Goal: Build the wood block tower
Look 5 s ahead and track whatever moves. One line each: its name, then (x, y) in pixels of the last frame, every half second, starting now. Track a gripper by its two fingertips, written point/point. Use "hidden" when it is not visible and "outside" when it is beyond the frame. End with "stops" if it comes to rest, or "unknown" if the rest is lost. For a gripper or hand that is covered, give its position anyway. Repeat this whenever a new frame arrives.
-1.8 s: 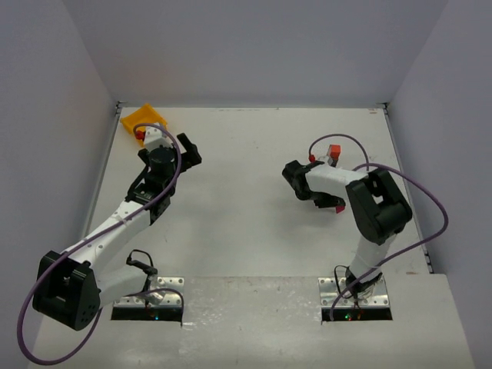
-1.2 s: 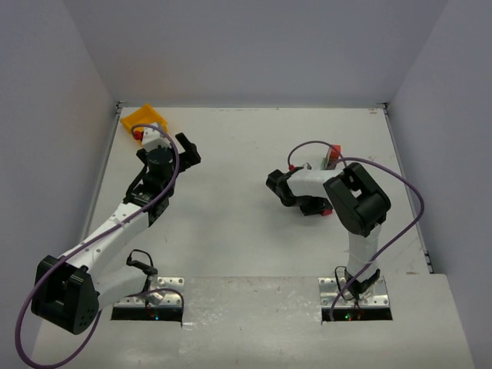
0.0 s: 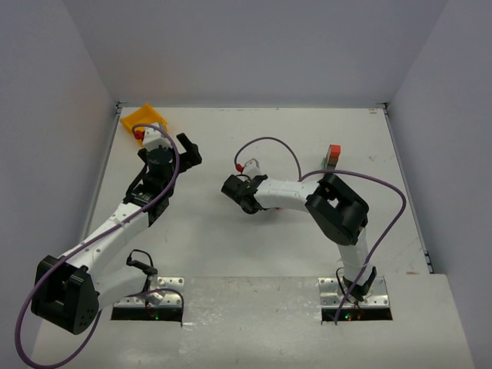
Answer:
robot's right gripper: (276, 199)/(279, 197) (259, 200)/(261, 199) (269, 194)/(270, 193) (280, 195)/(281, 194) (262, 200)/(280, 190) (266, 197)/(285, 183) (273, 208)/(282, 188) (278, 213)/(285, 195) (279, 209)/(284, 197) (281, 208)/(285, 199) (282, 194)/(285, 189)

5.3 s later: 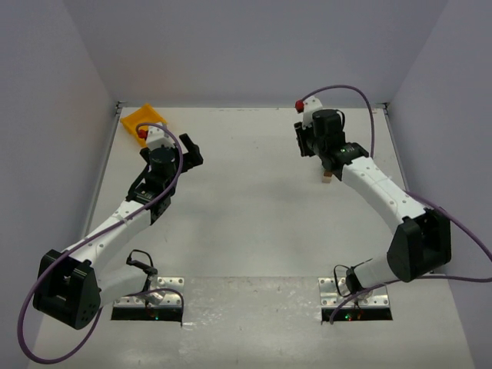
robot's right gripper: (300, 143)/(307, 140) (332, 134)/(339, 134) (334, 140)/(342, 142) (335, 138)/(342, 139) (334, 140)/(342, 141) (333, 142)/(340, 143) (334, 141)/(341, 142) (333, 142)/(340, 144) stops

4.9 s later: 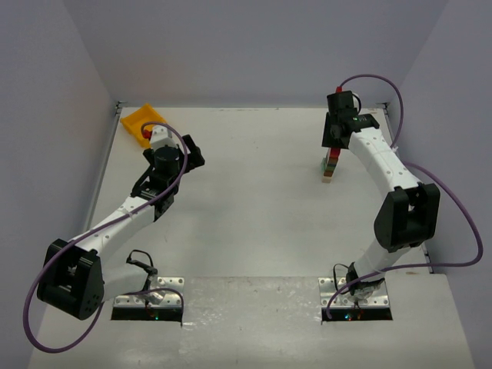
robot's right gripper: (331, 143)/(342, 145) (330, 143)/(343, 145) (330, 147)/(344, 149) (331, 148)/(345, 150) (331, 149)/(346, 150) (332, 150)/(347, 151) (332, 150)/(346, 151) (331, 150)/(345, 151) (332, 150)/(346, 151) (329, 144)/(348, 145) (333, 150)/(363, 155)

